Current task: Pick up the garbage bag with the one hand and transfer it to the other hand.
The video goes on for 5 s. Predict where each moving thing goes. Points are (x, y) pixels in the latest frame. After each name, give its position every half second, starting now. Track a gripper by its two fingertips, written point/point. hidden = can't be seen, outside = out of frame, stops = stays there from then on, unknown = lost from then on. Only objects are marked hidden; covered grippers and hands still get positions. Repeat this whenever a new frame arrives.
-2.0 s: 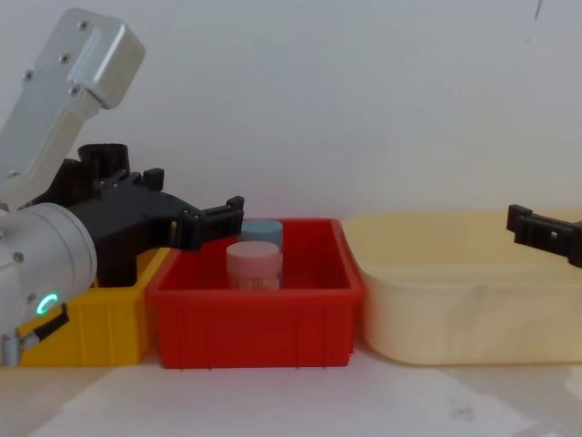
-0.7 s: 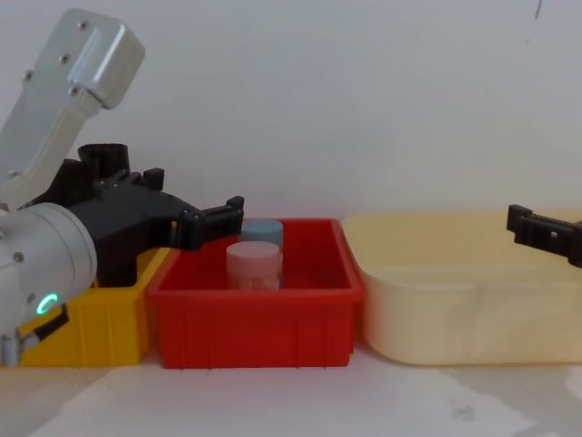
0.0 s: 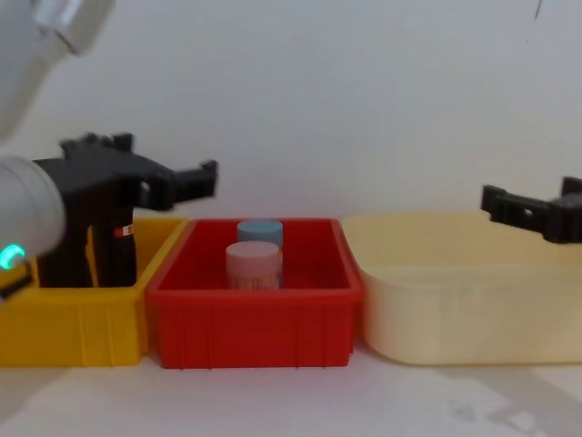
left gripper: (213, 179)/(127, 149) (60, 122)/(0, 106) outside (15, 130)/(0, 124) (30, 144)/(15, 137) (55, 167)/(40, 159) (77, 186)/(63, 178) (87, 190)/(76, 182) (84, 191)/(78, 183) (80, 190)/(81, 184) (79, 190)/(82, 184)
right gripper: (486, 199)/(567, 190) (389, 154)/(459, 147) (299, 136)/(365, 131) (250, 131)/(314, 124) (236, 141)/(298, 134) (228, 156)/(286, 148) (222, 170)/(278, 162) (224, 178)/(279, 170) (222, 194)/(278, 185) (220, 213)/(273, 203) (220, 232)/(272, 218)

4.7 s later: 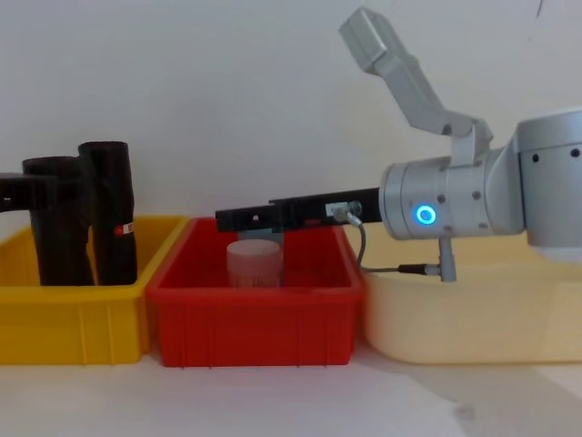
black garbage bag roll: (62, 249) (62, 249) (62, 249) (62, 249) (62, 249) (74, 223) (105, 157) (136, 91) (232, 69) (344, 57) (377, 59)
pink-lidded toothpick jar: (255, 288) (255, 288) (255, 288) (255, 288) (254, 288) (263, 262) (288, 198) (312, 134) (417, 111) (541, 98) (562, 266)
left gripper: (79, 190)/(82, 184) (79, 190)/(82, 184) (79, 190)/(82, 184) (79, 190)/(82, 184) (79, 190)/(82, 184) (90, 161)/(92, 156) (119, 89)/(119, 88) (147, 17)/(146, 19) (246, 2)/(242, 3) (363, 0)/(355, 0) (396, 0)/(387, 0)
right gripper: (219, 221)/(271, 210) (221, 239)/(272, 224) (223, 256)/(274, 237) (224, 262)/(271, 242) (226, 262)/(255, 247) (238, 235)/(248, 227) (263, 170)/(274, 163) (289, 105)/(299, 100) (392, 82)/(403, 77) (516, 69)/(527, 65) (571, 96)/(580, 85)

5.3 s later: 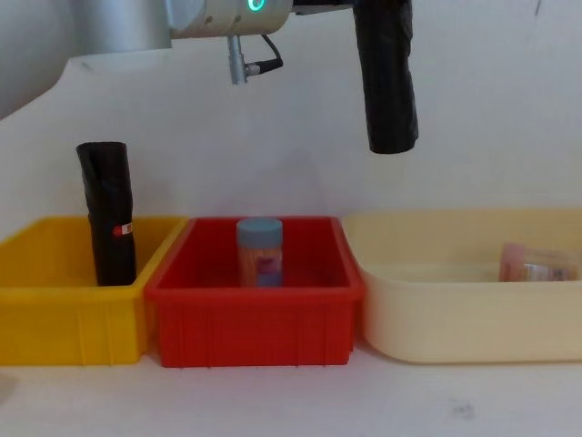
right gripper: outside (547, 99)/(580, 91) (508, 93)/(550, 82) (459, 84)/(511, 72) (425, 84)/(480, 69) (402, 88)/(457, 71) (378, 92)/(433, 74) (361, 93)/(411, 74) (353, 95)/(389, 79) (354, 94)/(373, 83) (356, 93)/(367, 85)

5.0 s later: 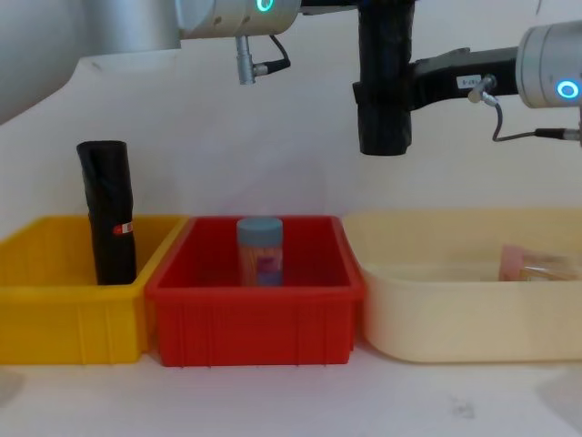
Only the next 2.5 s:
black garbage bag roll: (385, 62) (384, 71) (439, 65) (505, 132) (550, 255) (577, 288)
pink-lidded toothpick jar: (539, 268) (539, 268) (539, 268) (547, 265) (556, 259) (554, 256)
right gripper: (356, 93)/(367, 85) (356, 93)/(367, 85) (412, 80)/(424, 73) (471, 83)/(499, 72) (492, 88)/(548, 71) (498, 88)/(556, 71)

